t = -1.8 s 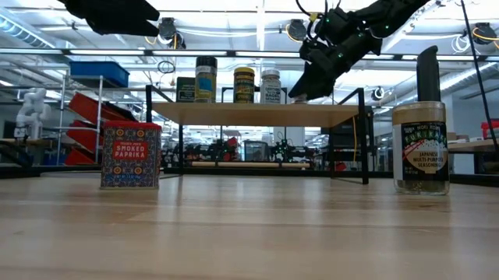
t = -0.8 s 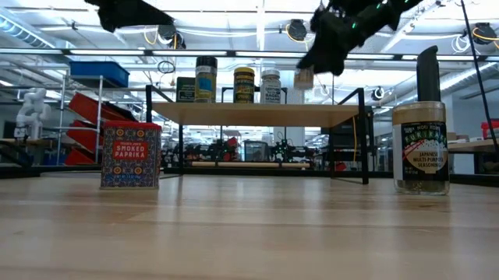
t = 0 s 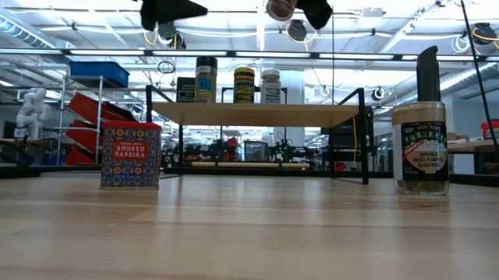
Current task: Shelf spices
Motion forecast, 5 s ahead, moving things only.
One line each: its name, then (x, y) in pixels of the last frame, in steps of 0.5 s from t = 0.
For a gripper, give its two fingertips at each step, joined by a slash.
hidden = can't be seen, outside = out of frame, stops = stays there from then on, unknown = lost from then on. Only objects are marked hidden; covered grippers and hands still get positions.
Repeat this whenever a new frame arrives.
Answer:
small glass saffron jar: (282, 3) (260, 17) (257, 17) (255, 16) (254, 17) (253, 18) (253, 19) (253, 19) (252, 14) (250, 9) hidden
robot's left gripper: (210, 11)/outside (243, 18)/outside (243, 32)/outside (244, 39)/(260, 8) (248, 46)/(264, 18) (251, 41)/(265, 16) (252, 39)/(266, 14) (256, 34)/(264, 17) (256, 31)/(264, 11) (242, 2)/outside (162, 16)/outside
robot's right gripper: outside/(276, 0) (255, 1)/(252, 18) (250, 0)/(248, 18) outside/(247, 17) outside/(247, 17) outside/(247, 17) outside/(247, 16) outside/(247, 17) outside/(251, 6) outside outside

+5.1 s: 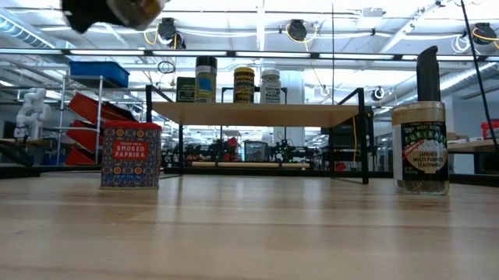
small glass saffron jar: (136, 3) (97, 50) (99, 116) (107, 140) (104, 159) (102, 160) (91, 160) (81, 161) stops
robot's left gripper: (147, 24)/outside (101, 74)/(96, 55) (105, 144)/(109, 140) (105, 162)/(109, 165) (102, 176)/(105, 182) (98, 179)/(100, 189) (94, 183)/(96, 195) (90, 171)/(90, 184) (87, 158)/(86, 173) (88, 166)/(93, 177) (91, 161)/(97, 175)

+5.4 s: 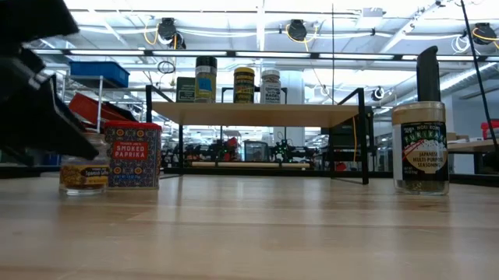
robot's left gripper: (90, 139)/(94, 156) (91, 85)/(93, 96) outside outside (208, 18)/(216, 12) (206, 31)/(208, 24) (211, 44)/(212, 39) (214, 54)/(215, 50) (214, 66)/(214, 63) (212, 68)/(208, 65) (212, 68)/(208, 65)
robot's right gripper: outside outside outside outside outside/(282, 12) outside/(283, 18) (287, 1)/(283, 19) (287, 2)/(284, 19) stops

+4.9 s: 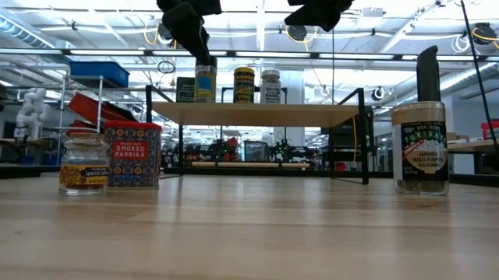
black-capped spice bottle with blue tape: (206, 82) (205, 81) (204, 81) (203, 81) (203, 81) (200, 74) (183, 42) (146, 24) (111, 57) (108, 90) (106, 116)
robot's left gripper: (212, 68)/(208, 65) (213, 75)/(210, 73) (215, 76)/(212, 75) (211, 75)/(207, 74) (210, 76)/(206, 74) (208, 74)/(204, 72) (194, 35)/(191, 24) (156, 25)/(149, 8) (124, 58)/(118, 49) (115, 95)/(109, 93) (116, 112)/(111, 111)
robot's right gripper: (289, 6)/(285, 23) (289, 5)/(285, 22) (289, 6)/(286, 23) (289, 6)/(286, 23) (289, 6)/(286, 23) (289, 6)/(285, 23) (289, 6)/(285, 22) (289, 6)/(285, 23) outside/(287, 17) outside/(291, 0) outside

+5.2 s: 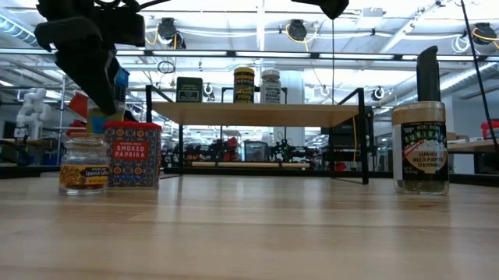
black-capped spice bottle with blue tape: (105, 127) (104, 134) (105, 135) (107, 137) (108, 139) (109, 143) (107, 147) stops
robot's left gripper: (117, 115)/(112, 114) (116, 123)/(110, 123) (117, 124)/(112, 124) (117, 126)/(112, 127) (119, 127)/(114, 128) (120, 130)/(116, 131) (119, 134)/(113, 138) (118, 125)/(111, 124) (137, 77)/(133, 66) (168, 40)/(172, 32) (175, 32)/(180, 26)
robot's right gripper: outside outside outside outside outside outside outside outside outside/(291, 7) outside/(287, 5) (274, 22)/(271, 33)

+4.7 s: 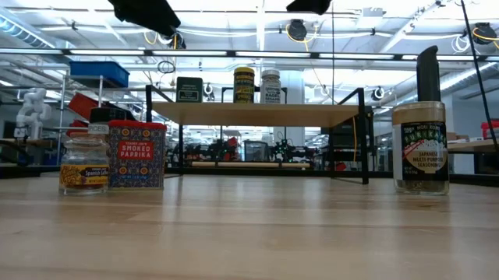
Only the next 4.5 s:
white bagel sesame seasoning jar: (271, 89) (271, 89) (271, 89) (271, 89) (271, 89) (273, 85) (298, 66) (337, 38) (376, 11) (418, 7)
robot's left gripper: (174, 34)/(180, 25) (175, 32)/(179, 26) (176, 31)/(180, 25) (177, 30)/(180, 25) (179, 28)/(182, 22) (179, 26)/(182, 20) (179, 12)/(184, 2) (180, 11)/(183, 1) (181, 9)/outside (182, 8)/outside
robot's right gripper: outside/(286, 9) (271, 47)/(268, 59) (268, 62)/(264, 74) (270, 78)/(265, 88) (270, 81)/(266, 88) (269, 82)/(267, 87) (285, 44)/(283, 52) outside outside outside/(391, 5)

